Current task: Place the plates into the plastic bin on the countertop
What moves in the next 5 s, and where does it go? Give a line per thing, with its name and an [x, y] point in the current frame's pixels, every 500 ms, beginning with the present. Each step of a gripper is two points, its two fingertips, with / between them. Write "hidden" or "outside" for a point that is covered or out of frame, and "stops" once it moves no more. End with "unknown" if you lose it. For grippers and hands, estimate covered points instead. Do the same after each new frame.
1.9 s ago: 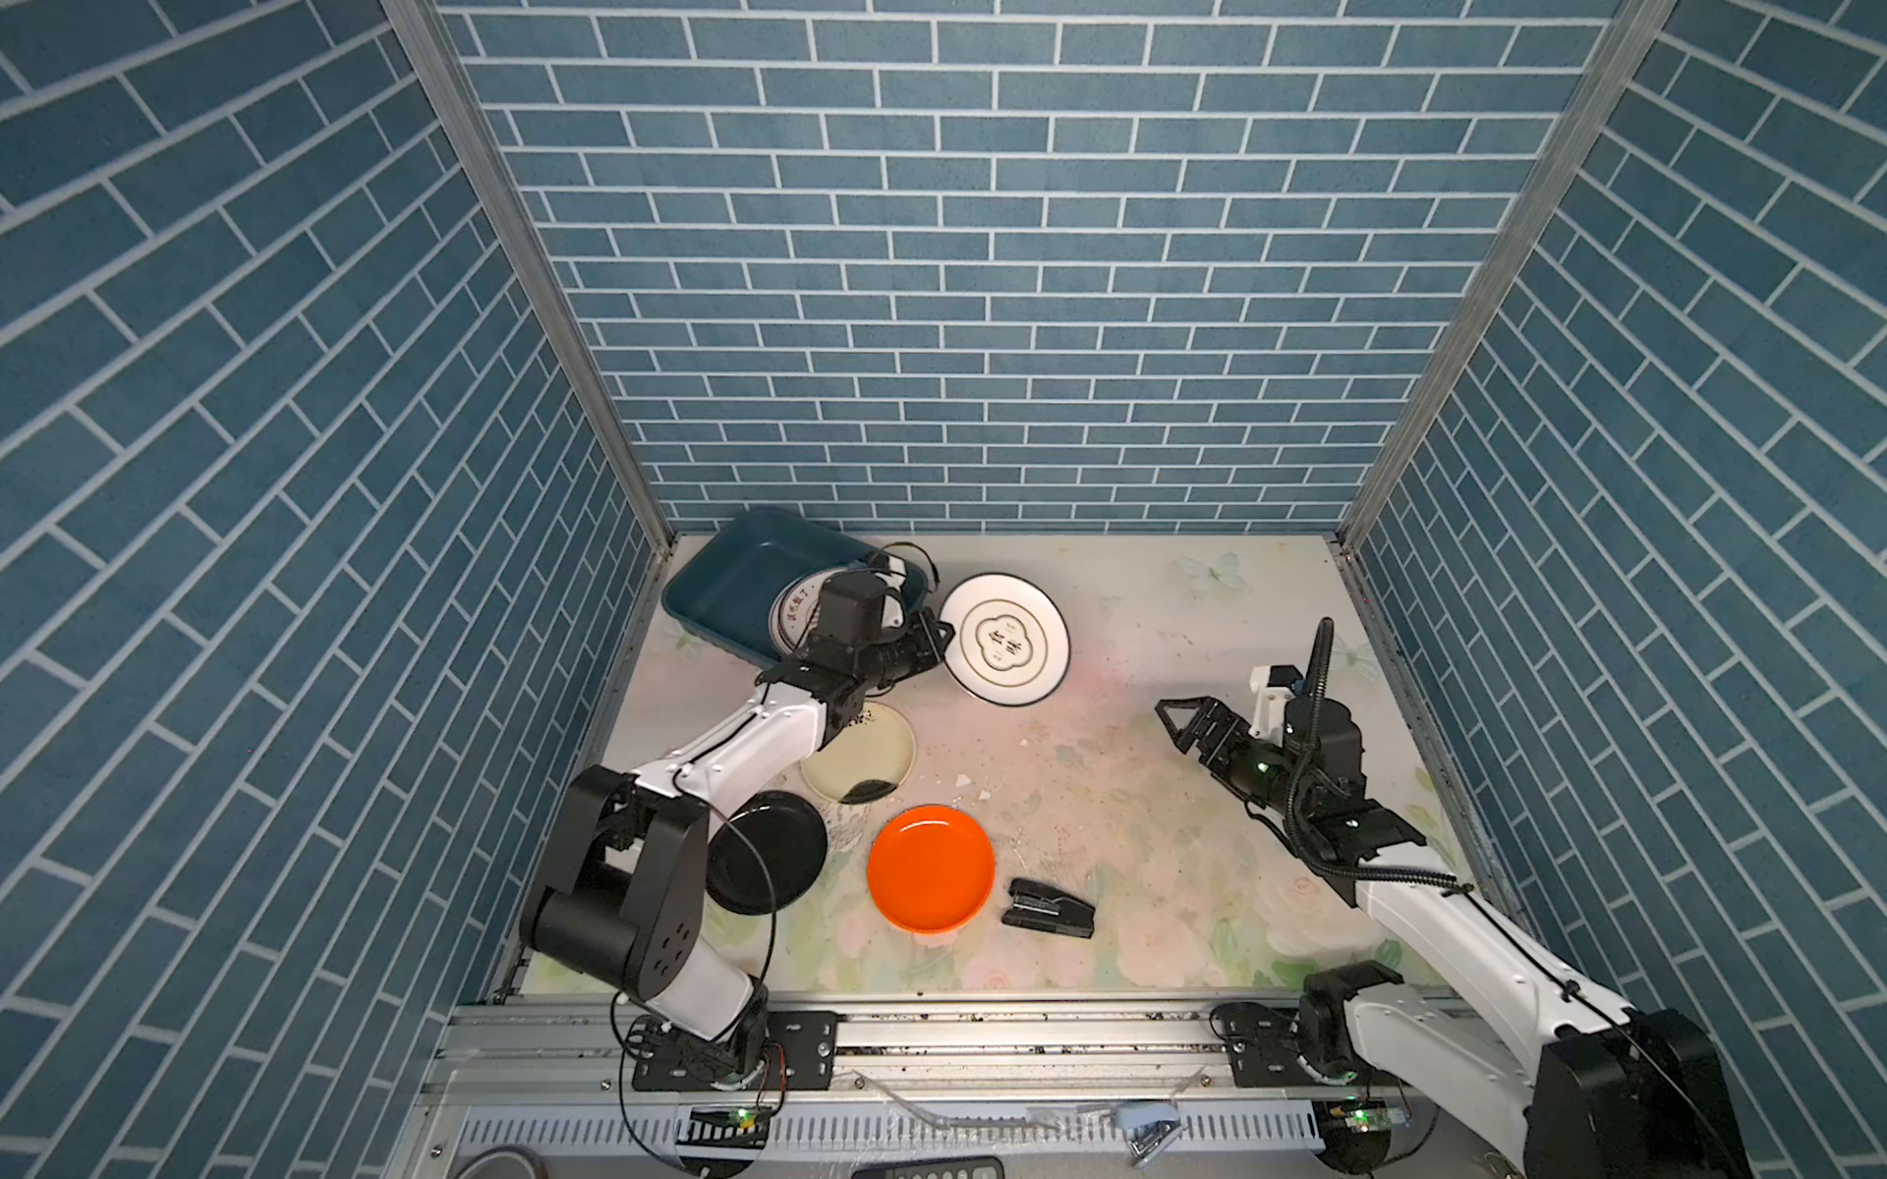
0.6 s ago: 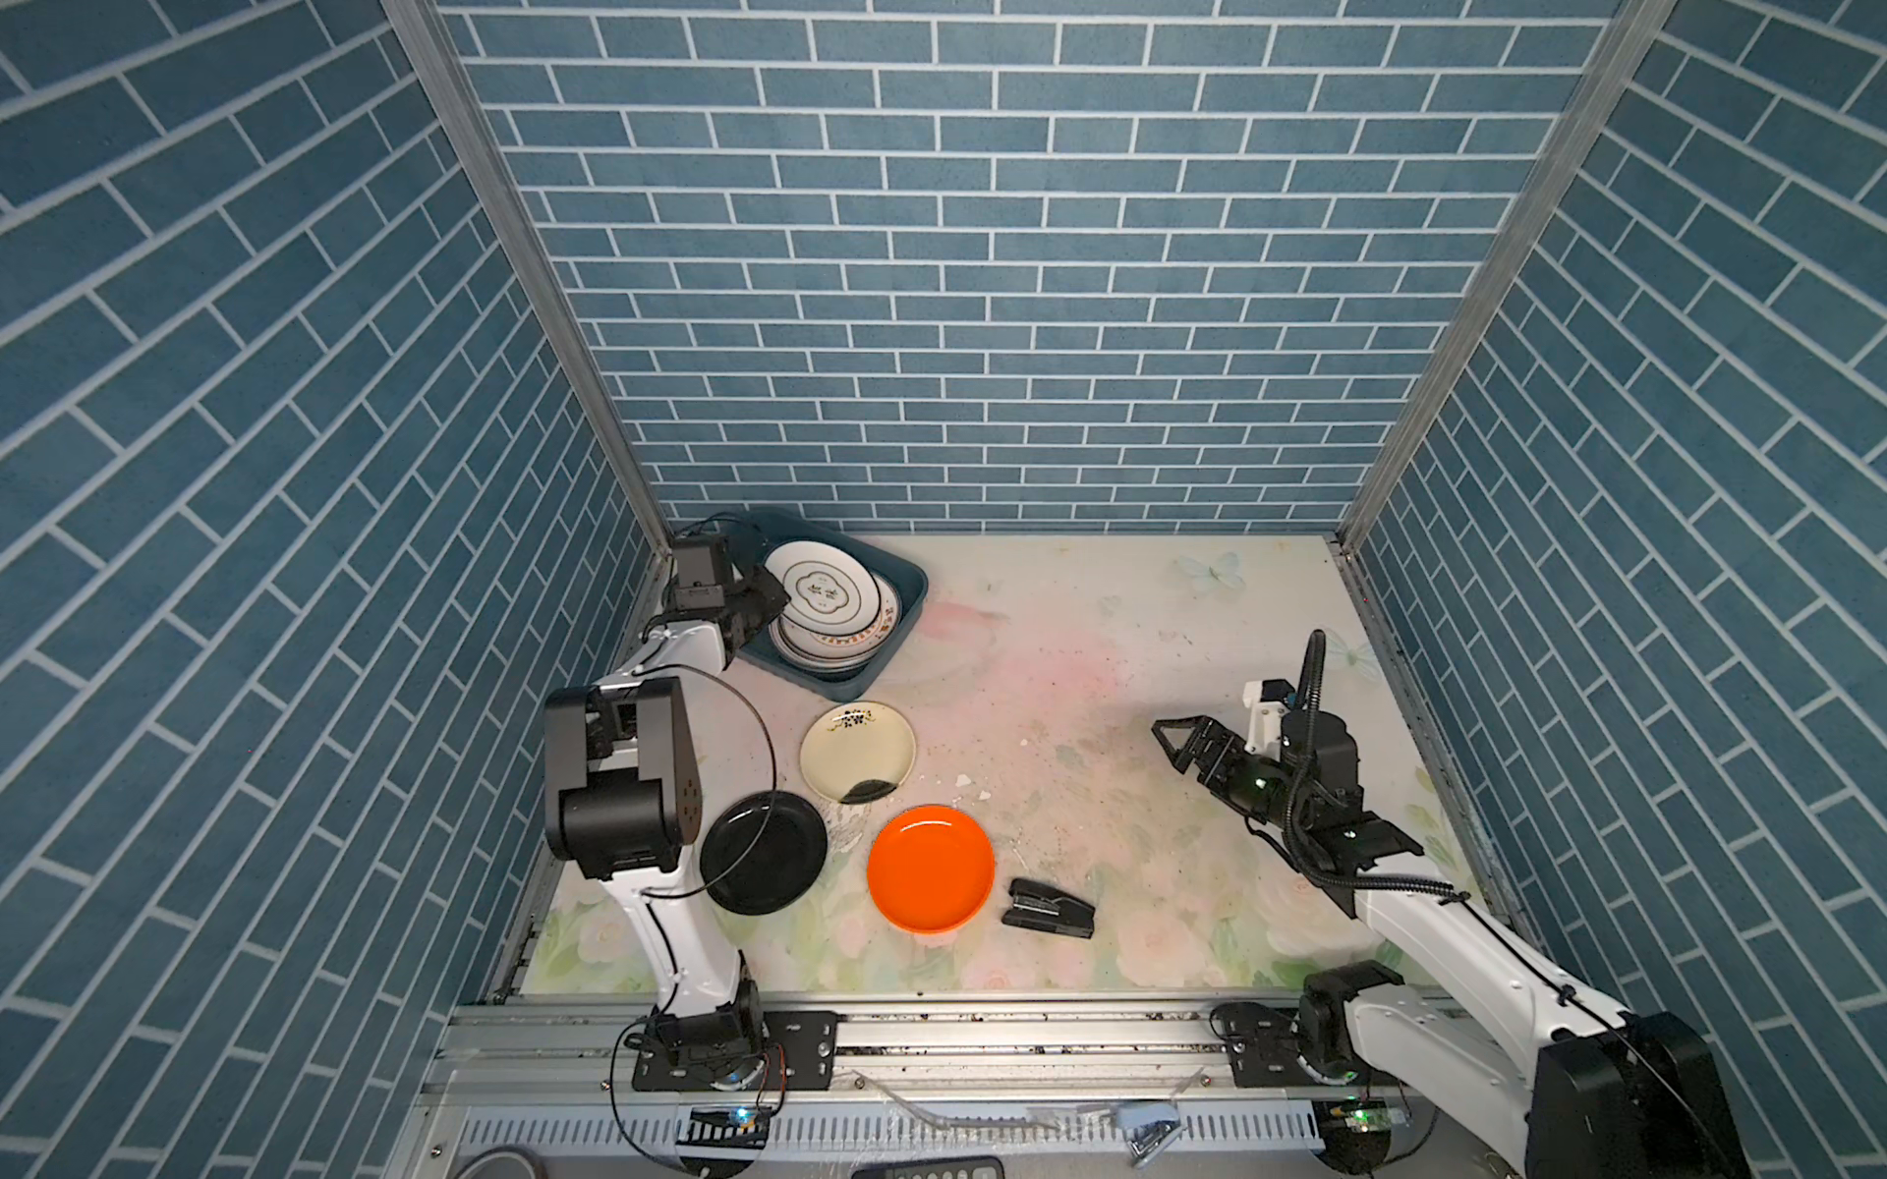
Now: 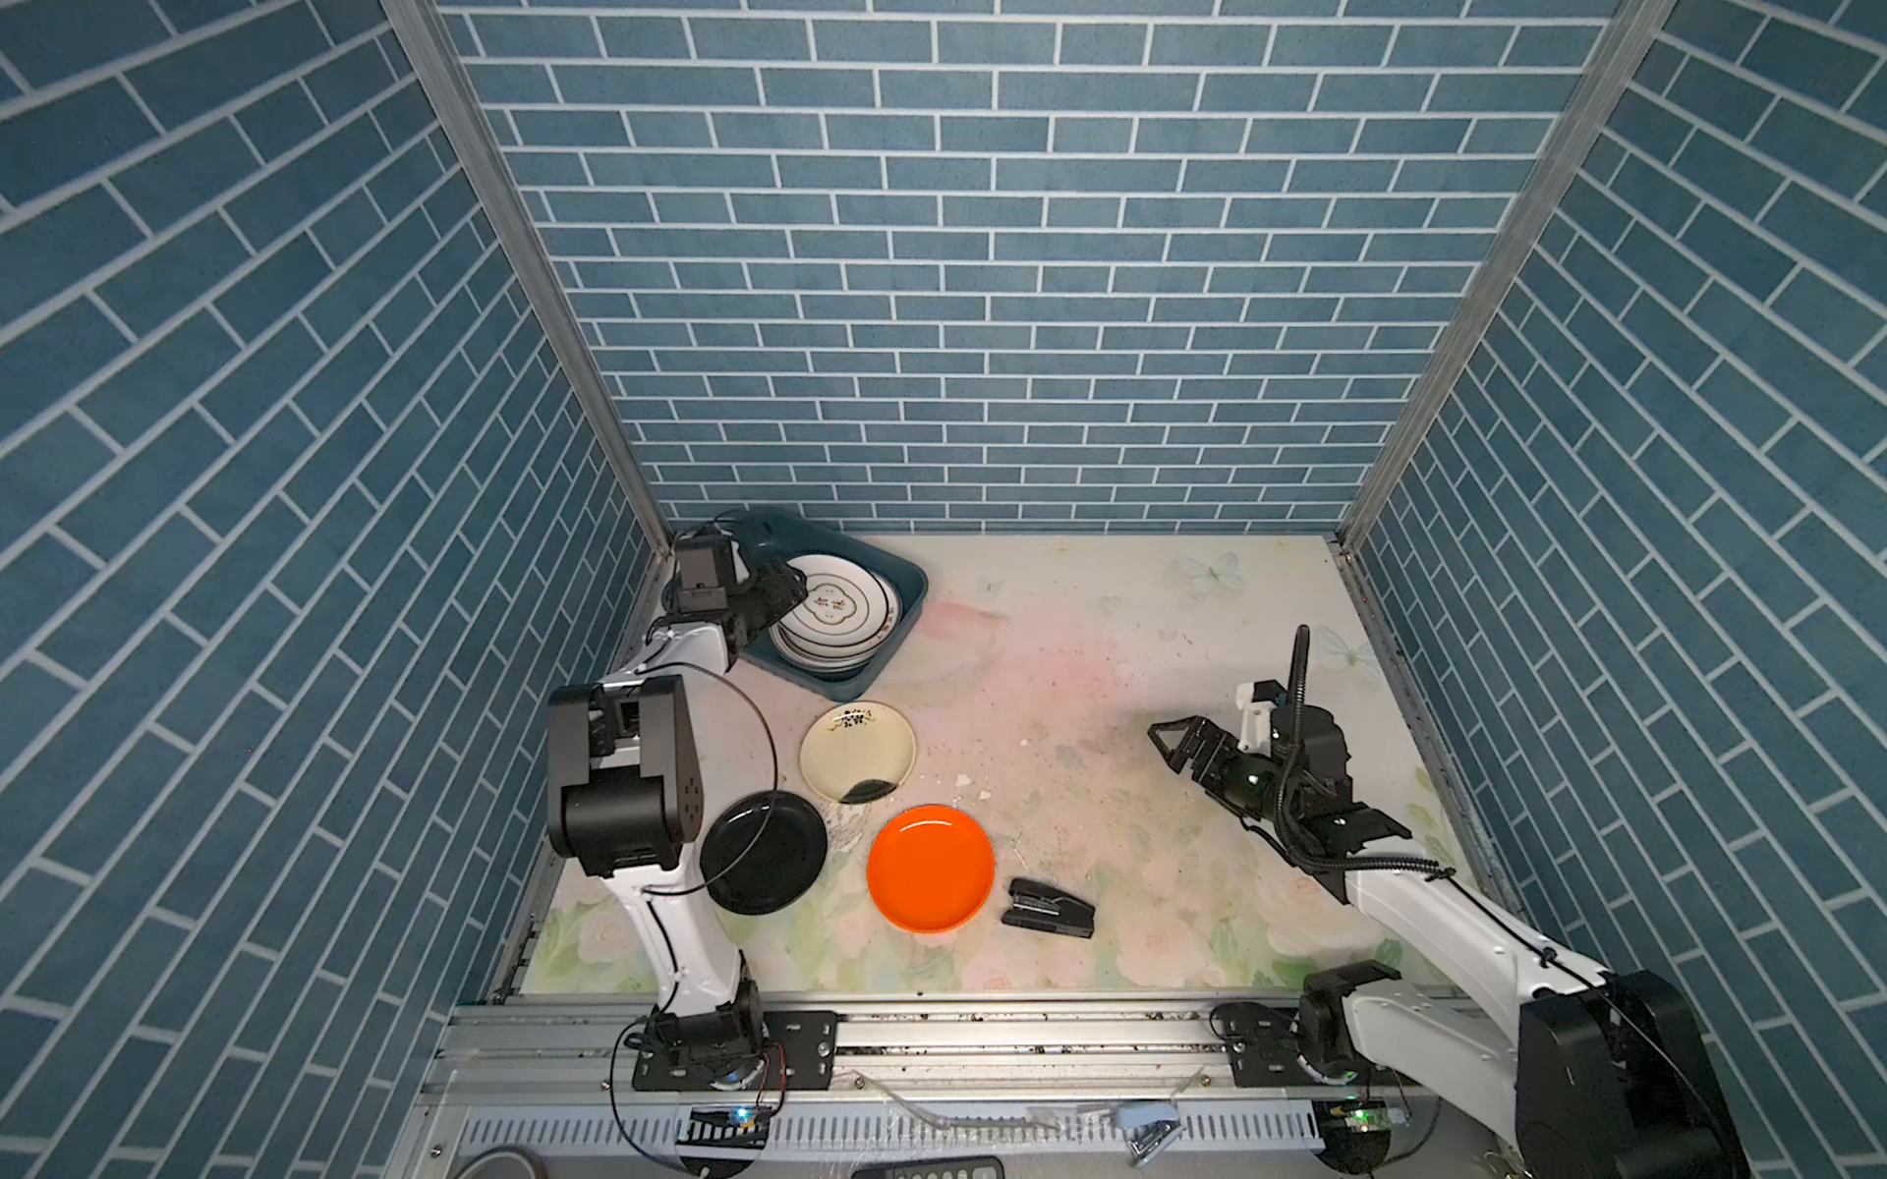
robot's left gripper: [770, 601]/[803, 575] [748, 583]/[804, 551] [752, 632]/[820, 603] [764, 732]/[832, 703] [789, 745]/[854, 719] [808, 815]/[874, 787] [839, 864]/[891, 834] [863, 875]/[896, 850] [882, 868]/[891, 862] stops
robot's right gripper: [1150, 730]/[1191, 762] [1148, 731]/[1189, 762] [1135, 737]/[1174, 765] [1115, 718]/[1156, 741] stops

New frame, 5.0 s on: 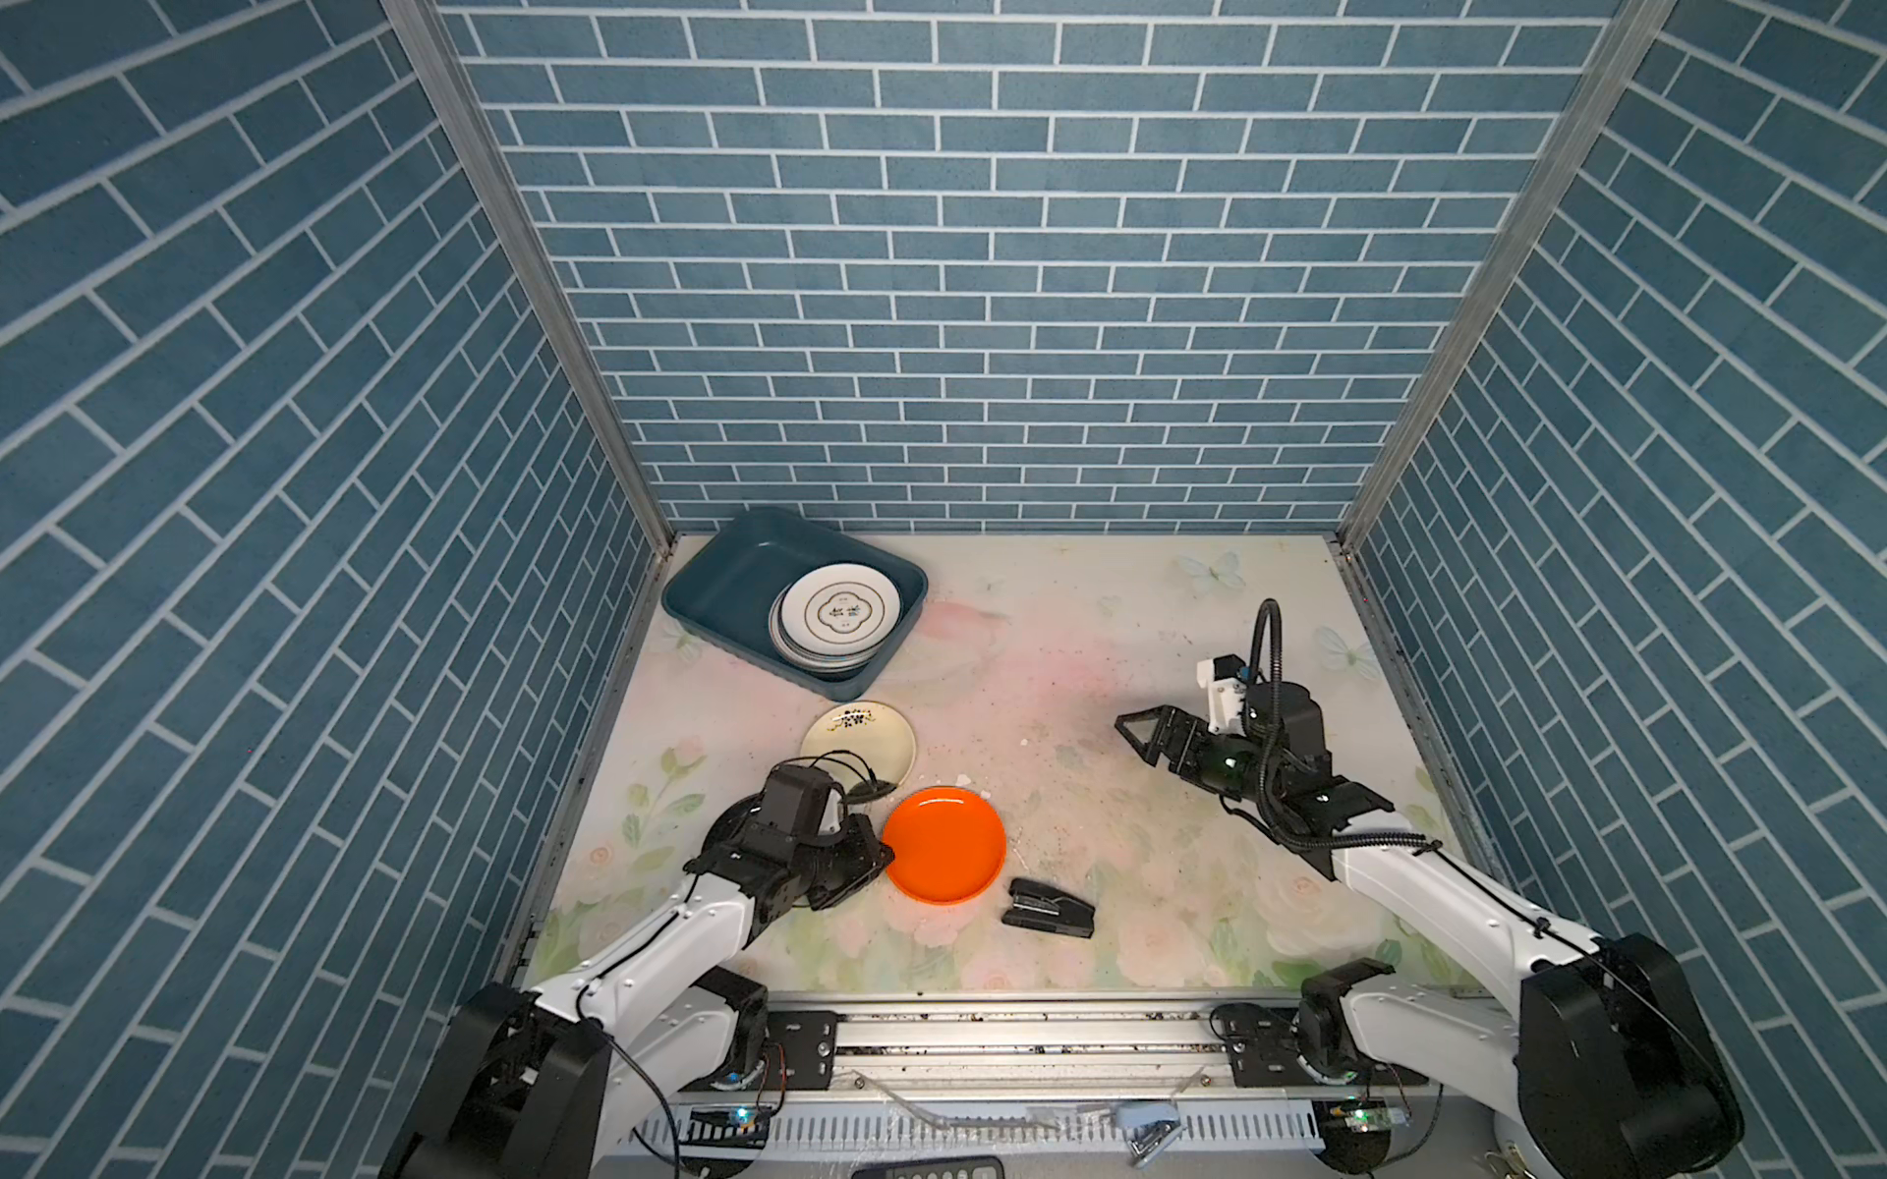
orange plate: [943, 843] [947, 822] [960, 746] [973, 669] [920, 578] [861, 589] [852, 597] stops
robot's left gripper: [889, 859]/[892, 857] [893, 837]/[896, 835] [903, 795]/[905, 793] [923, 686]/[926, 685] [871, 600]/[873, 598] [815, 609]/[817, 607] [802, 596]/[804, 594] [786, 618]/[816, 592] [736, 629]/[794, 590] [716, 749]/[781, 707] [771, 770]/[822, 733]
robot's right gripper: [1117, 722]/[1157, 742] [1120, 722]/[1160, 742] [1127, 726]/[1168, 746] [1131, 738]/[1173, 757] [1141, 751]/[1185, 770] stops

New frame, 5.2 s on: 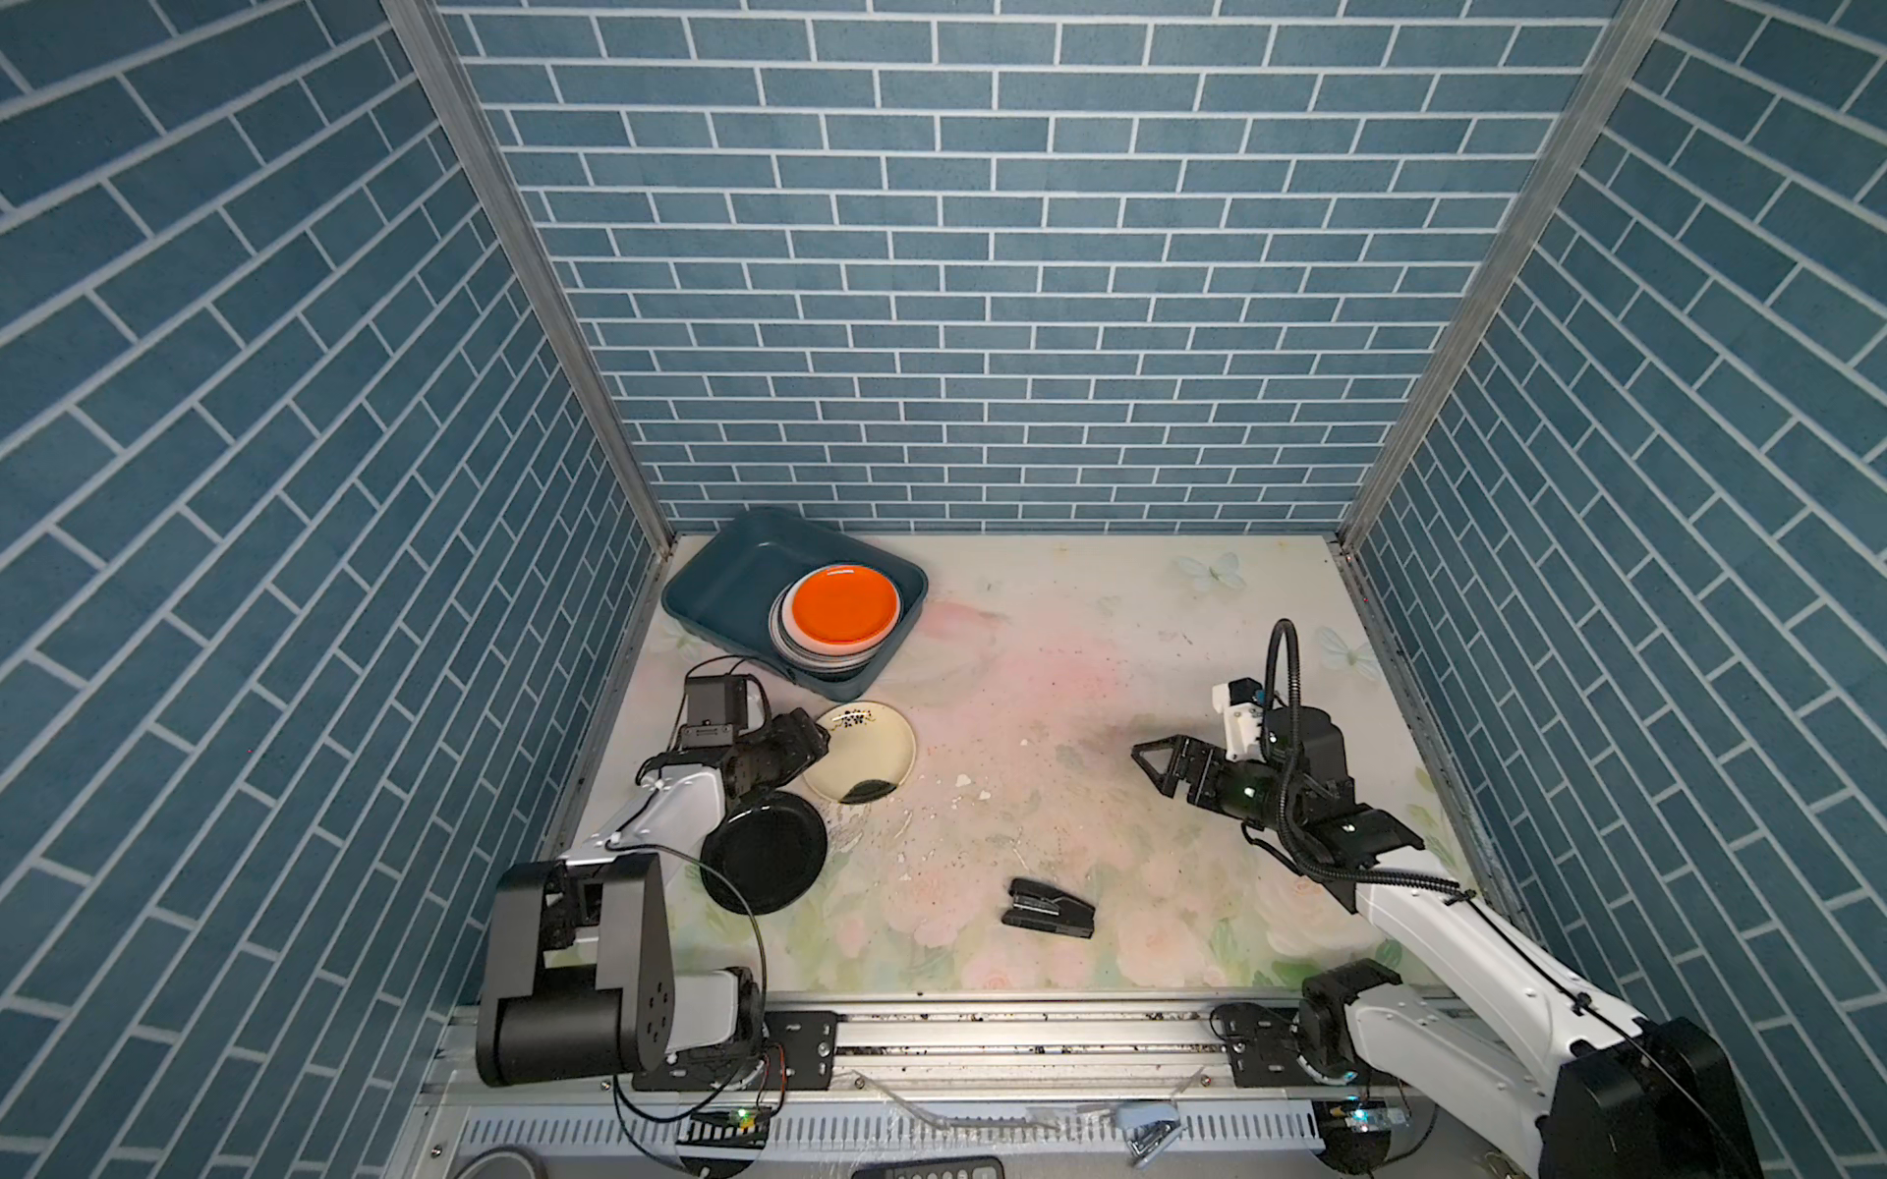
cream plate with dark patch: [858, 752] [866, 746] [874, 740] [881, 736] [888, 733] [910, 726] [945, 712] [957, 674] [909, 624] [856, 598] [843, 598]
robot's left gripper: [787, 767]/[827, 735] [806, 768]/[829, 749] [827, 752]/[829, 750] [829, 750]/[831, 748] [837, 745]/[839, 743] [859, 741]/[861, 739] [897, 719]/[899, 717] [906, 680]/[908, 678] [868, 629]/[870, 627] [797, 613]/[799, 611] [796, 608]/[799, 604]

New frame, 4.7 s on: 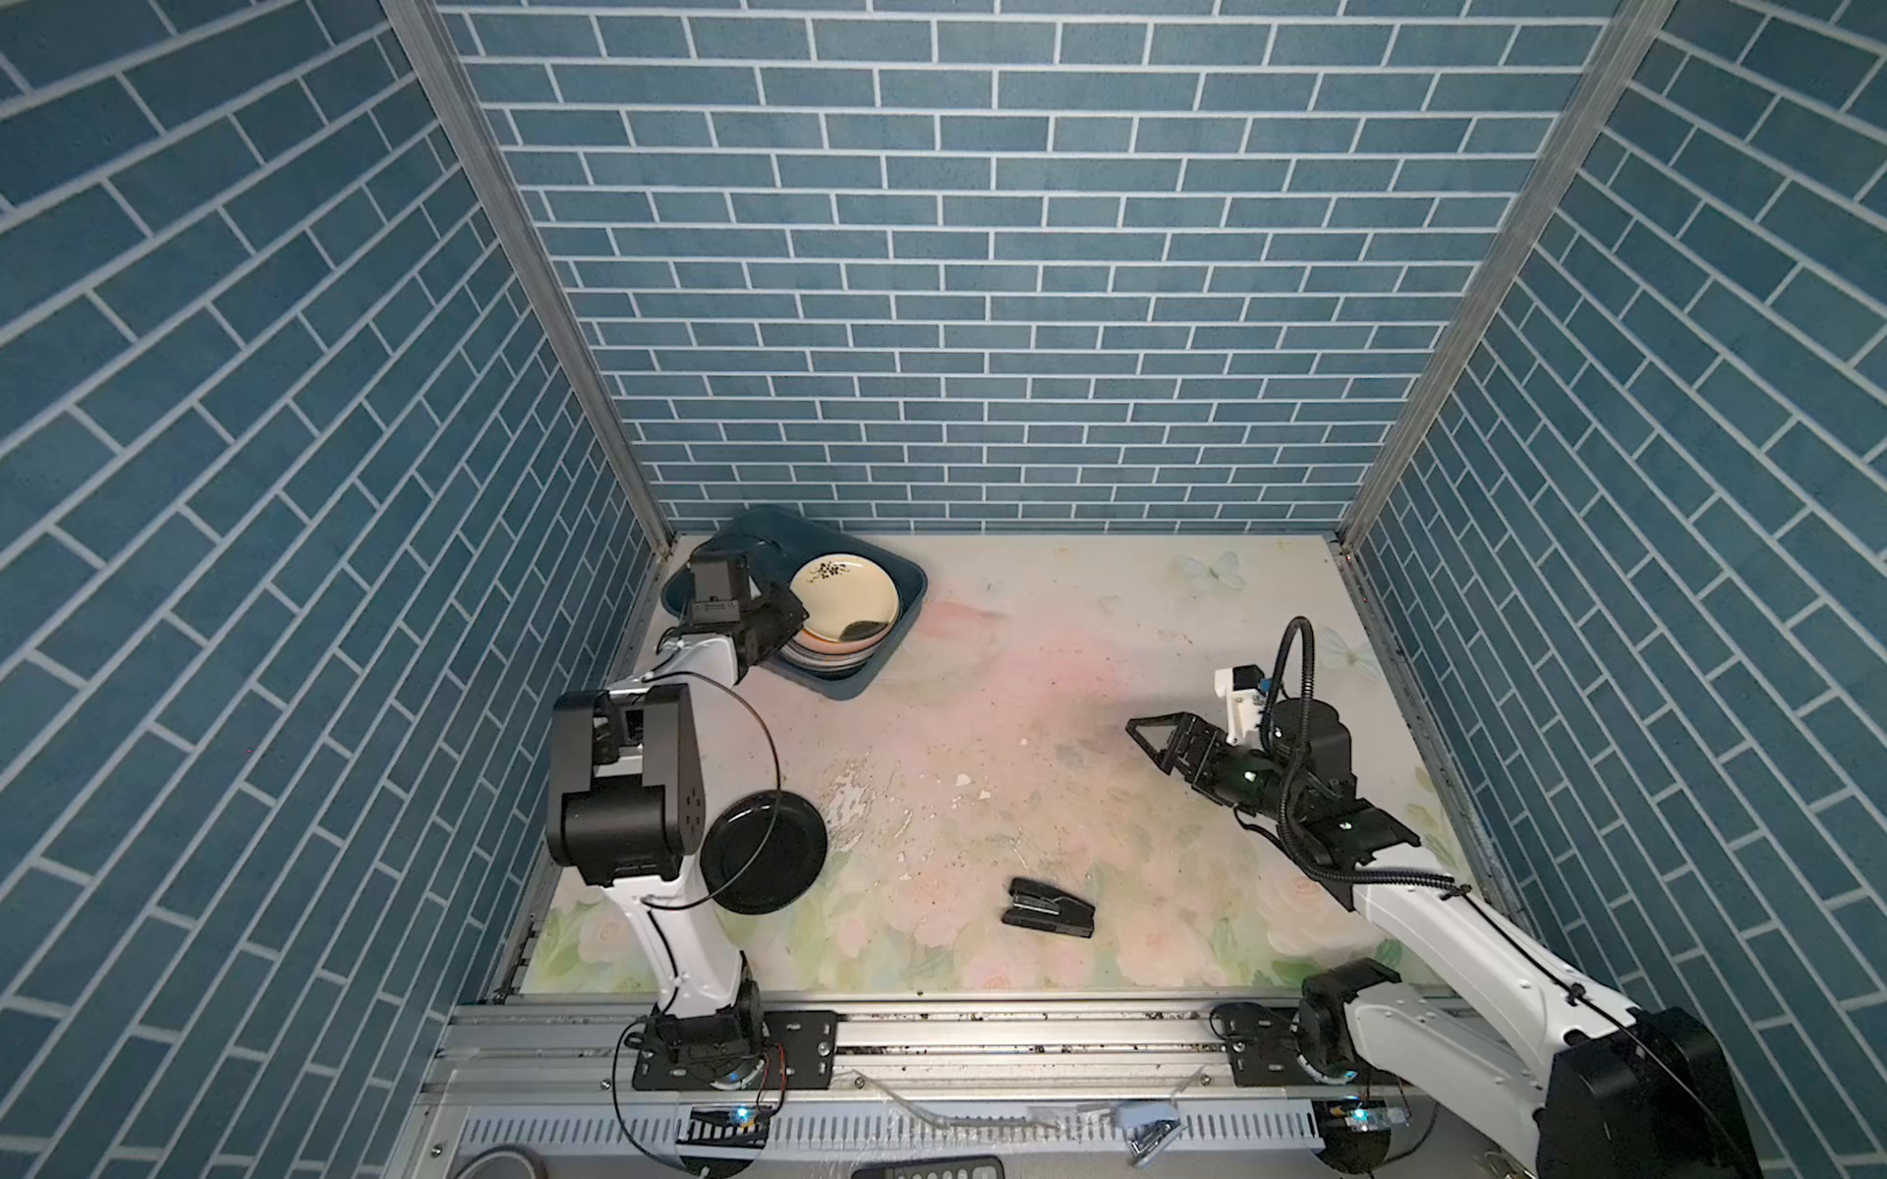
black plate: [764, 852] [764, 852] [764, 852] [764, 852] [764, 852] [762, 847] [756, 820] [777, 786] [817, 756] stops
robot's left gripper: [796, 610]/[799, 608] [784, 615]/[812, 590] [760, 618]/[813, 583] [742, 720]/[806, 685] [712, 782]/[782, 743] [727, 832]/[795, 792] [757, 806]/[821, 769] [811, 782]/[876, 754] [816, 794]/[882, 764] [771, 772]/[832, 732] [749, 786]/[801, 736]

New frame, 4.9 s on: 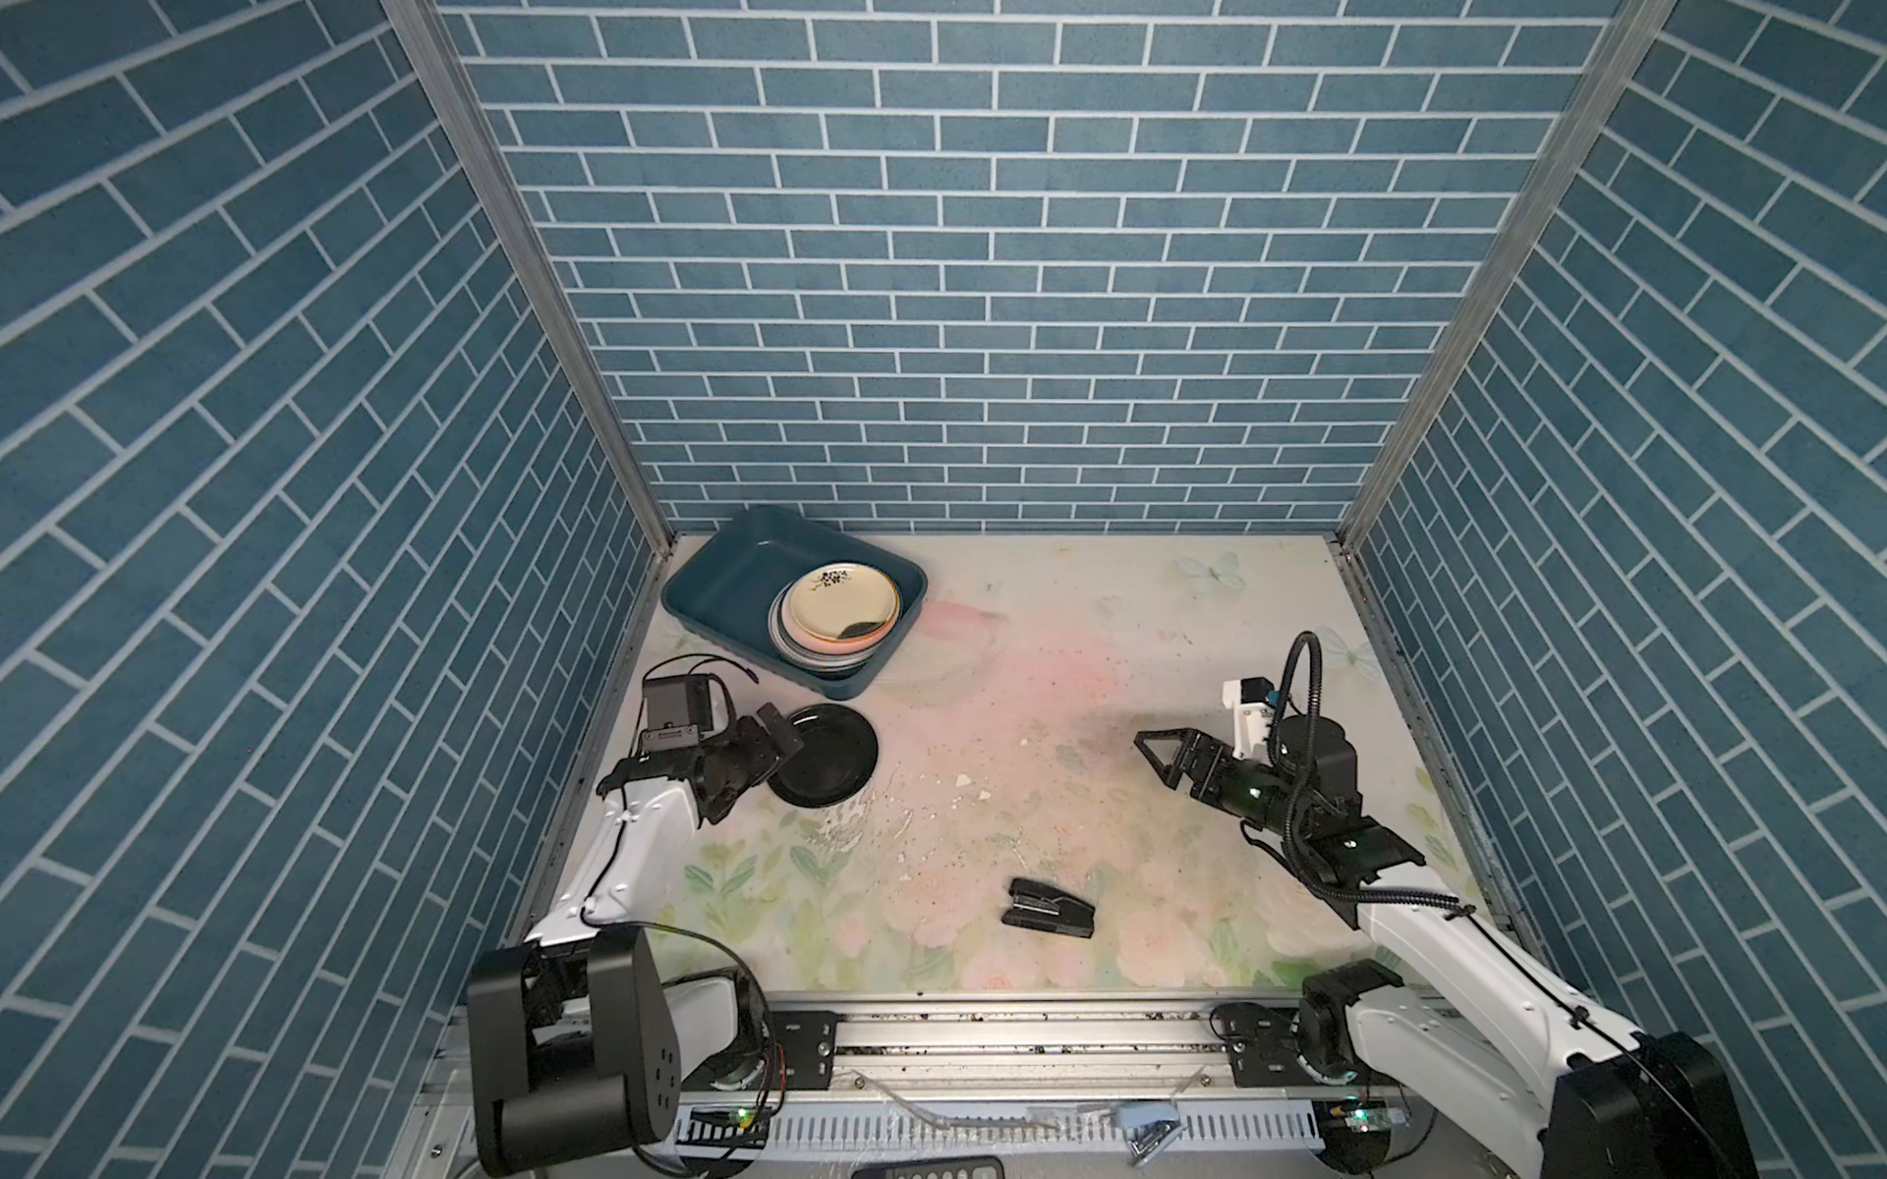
black plate: [823, 755] [823, 755] [824, 754] [828, 750] [833, 749] [842, 751] [848, 720] [851, 659] [837, 605] stops
robot's left gripper: [743, 781]/[797, 733] [765, 786]/[802, 742] [776, 787]/[802, 756] [783, 780]/[791, 772] [788, 775]/[791, 772] [796, 775]/[799, 773] [799, 740]/[802, 738] [808, 688]/[810, 685] [794, 626]/[797, 624] [782, 587]/[785, 585] [784, 603]/[797, 594]

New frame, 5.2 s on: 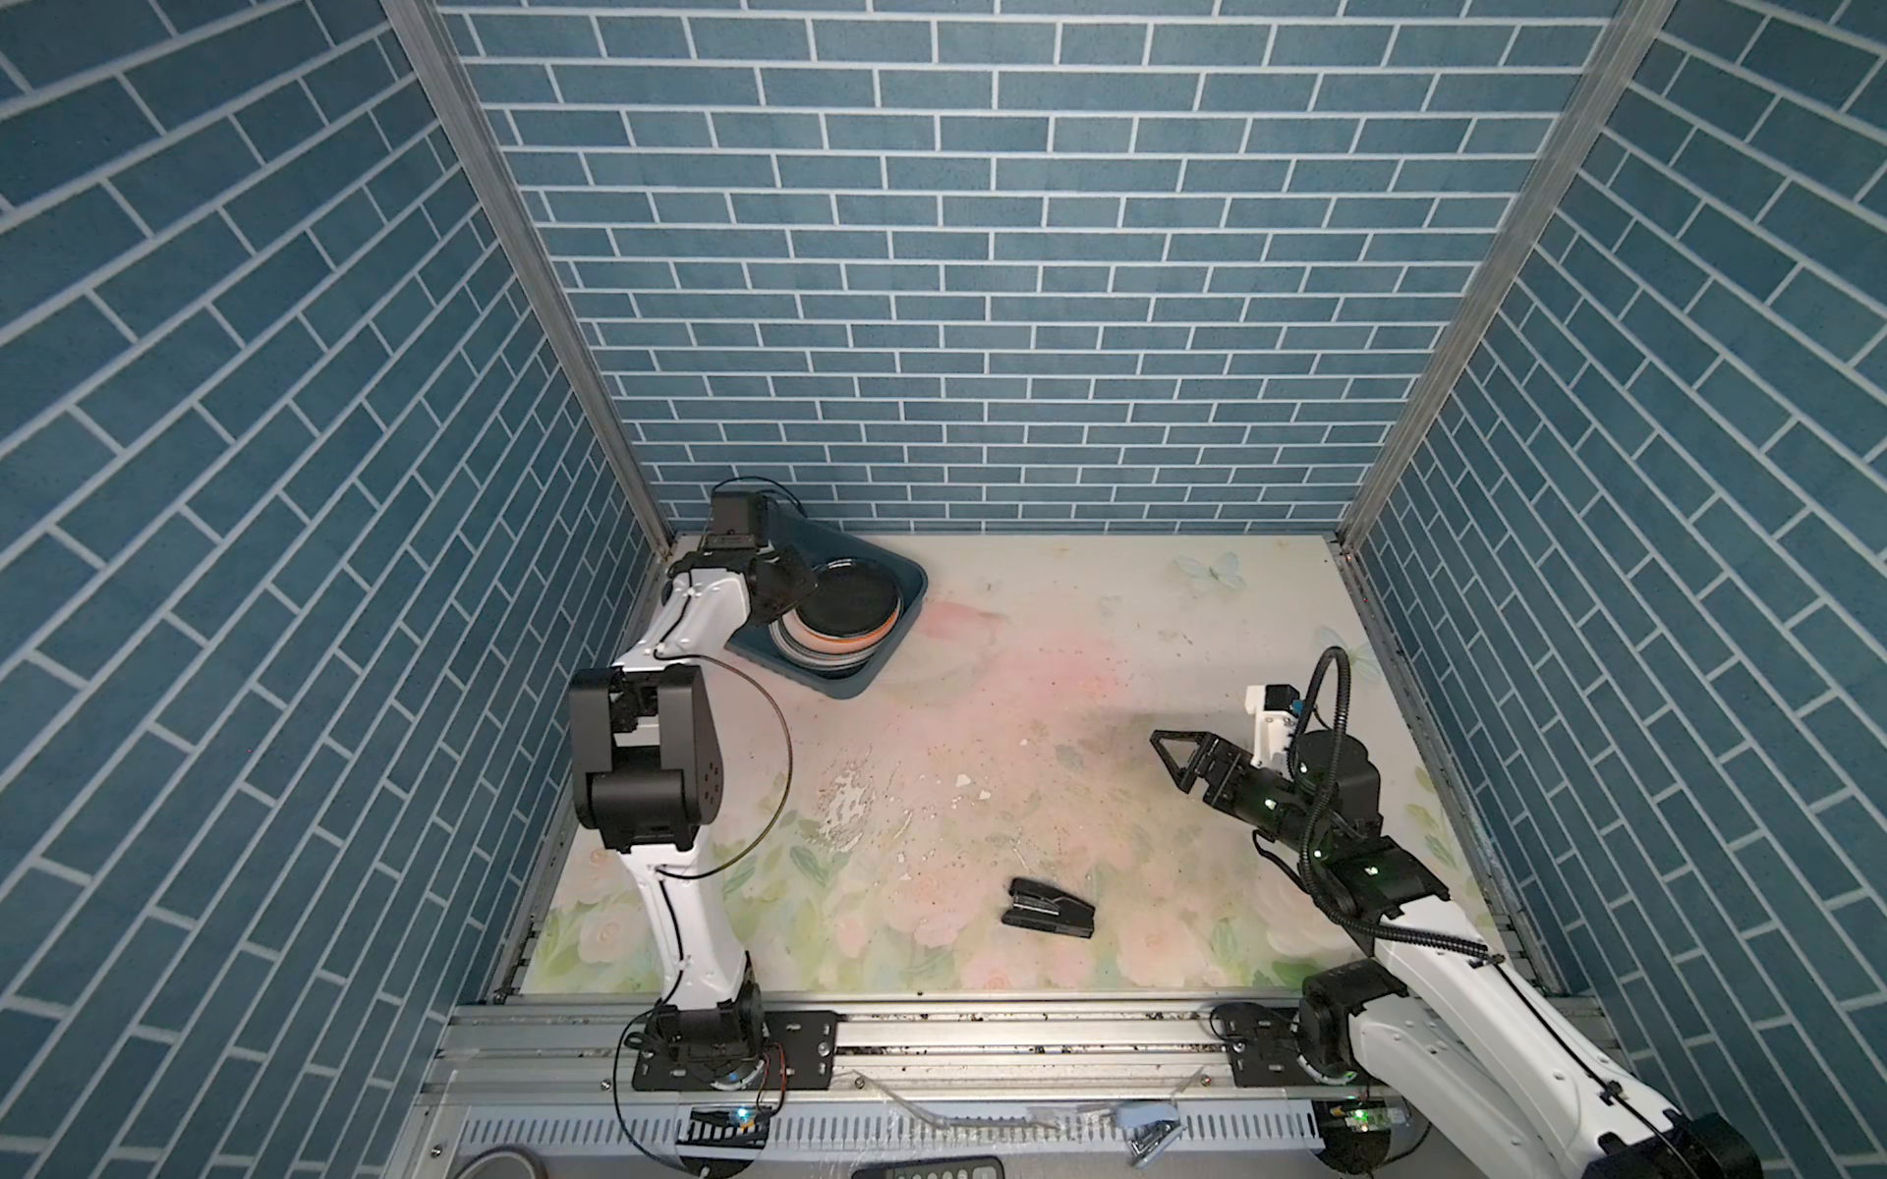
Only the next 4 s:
robot's left gripper: [788, 597]/[815, 580] [771, 624]/[831, 593] [733, 694]/[803, 670] [725, 693]/[800, 684] [718, 709]/[793, 700] [718, 723]/[792, 714] [709, 707]/[783, 696] [709, 710]/[783, 698] unknown
robot's right gripper: [1155, 736]/[1194, 756] [1157, 741]/[1199, 762] [1183, 718]/[1241, 740] [1277, 727]/[1355, 757] [1324, 734]/[1405, 774] [1314, 725]/[1392, 761] [1288, 664]/[1363, 685] [1274, 694]/[1348, 711] unknown

